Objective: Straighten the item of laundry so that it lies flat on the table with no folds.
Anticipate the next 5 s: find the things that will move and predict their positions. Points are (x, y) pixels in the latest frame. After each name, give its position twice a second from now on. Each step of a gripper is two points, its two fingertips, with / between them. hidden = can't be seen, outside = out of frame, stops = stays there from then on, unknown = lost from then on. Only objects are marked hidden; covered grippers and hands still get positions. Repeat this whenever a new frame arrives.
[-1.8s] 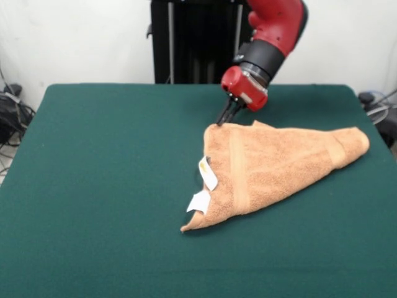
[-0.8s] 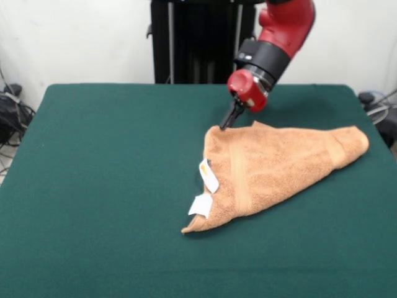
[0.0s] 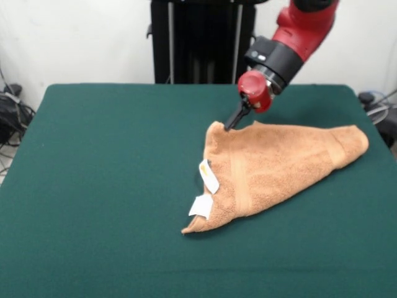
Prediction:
gripper: (226, 131)/(226, 131) (231, 133)/(231, 133) (234, 132)/(234, 132) (239, 127)/(239, 127) (240, 126)/(240, 126) (242, 126)/(242, 126) (246, 125)/(246, 125) (248, 122)/(248, 122) (253, 125)/(253, 125) (255, 126)/(255, 126) (259, 128)/(259, 128)

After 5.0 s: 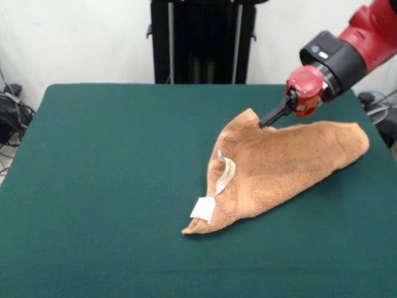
orange towel: (274, 163) (274, 164) (275, 165) (275, 165) (275, 166) (276, 167) (277, 167) (277, 168) stops
gripper: (259, 128)/(259, 128) (268, 130)/(268, 130) (274, 134)/(274, 134) (273, 134)/(273, 134) (272, 138)/(272, 138) (276, 140)/(276, 140) (284, 146)/(284, 146) (289, 151)/(289, 151) (296, 150)/(296, 150) (306, 148)/(306, 148) (313, 150)/(313, 150)

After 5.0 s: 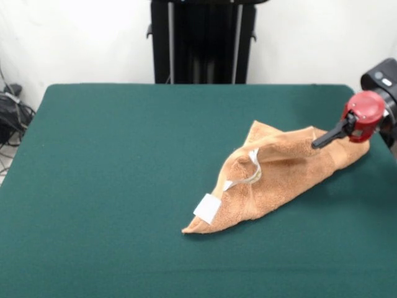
gripper: (313, 150)/(313, 150) (316, 150)/(316, 150) (311, 152)/(311, 152) (302, 151)/(302, 151) (306, 150)/(306, 150) (311, 152)/(311, 152) (313, 156)/(313, 156) (314, 160)/(314, 160) (311, 160)/(311, 160) (312, 161)/(312, 161) (315, 151)/(315, 151)

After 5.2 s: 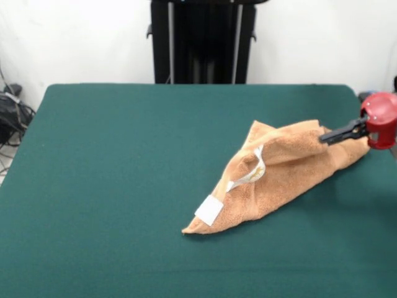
orange towel: (280, 168) (283, 167) (284, 168) (284, 169) (284, 169) (284, 168) (284, 166) (285, 165) (287, 165) stops
gripper: (321, 145)/(321, 145) (332, 137)/(332, 137) (340, 140)/(340, 140) (335, 143)/(335, 143) (338, 144)/(338, 144) (336, 138)/(336, 138) (323, 132)/(323, 132) (319, 129)/(319, 129) (335, 128)/(335, 128) (341, 133)/(341, 133) (334, 131)/(334, 131)

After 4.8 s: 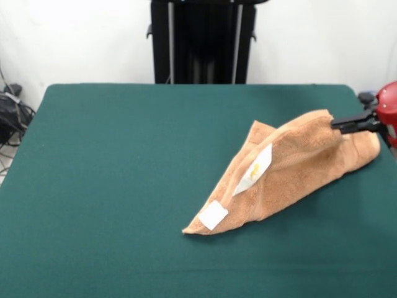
orange towel: (287, 166) (290, 162) (298, 158) (297, 158) (294, 158) (293, 163) (292, 170) (291, 174) stops
gripper: (335, 132)/(335, 132) (337, 122)/(337, 122) (345, 109)/(345, 109) (336, 107)/(336, 107) (327, 106)/(327, 106) (320, 107)/(320, 107) (314, 126)/(314, 126) (317, 140)/(317, 140) (318, 141)/(318, 141) (319, 142)/(319, 142) (321, 136)/(321, 136)

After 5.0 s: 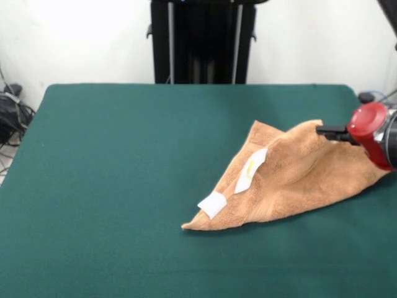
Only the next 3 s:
gripper: (321, 136)/(321, 136) (327, 138)/(327, 138) (338, 137)/(338, 137) (338, 139)/(338, 139) (333, 142)/(333, 142) (320, 161)/(320, 161) (320, 165)/(320, 165)

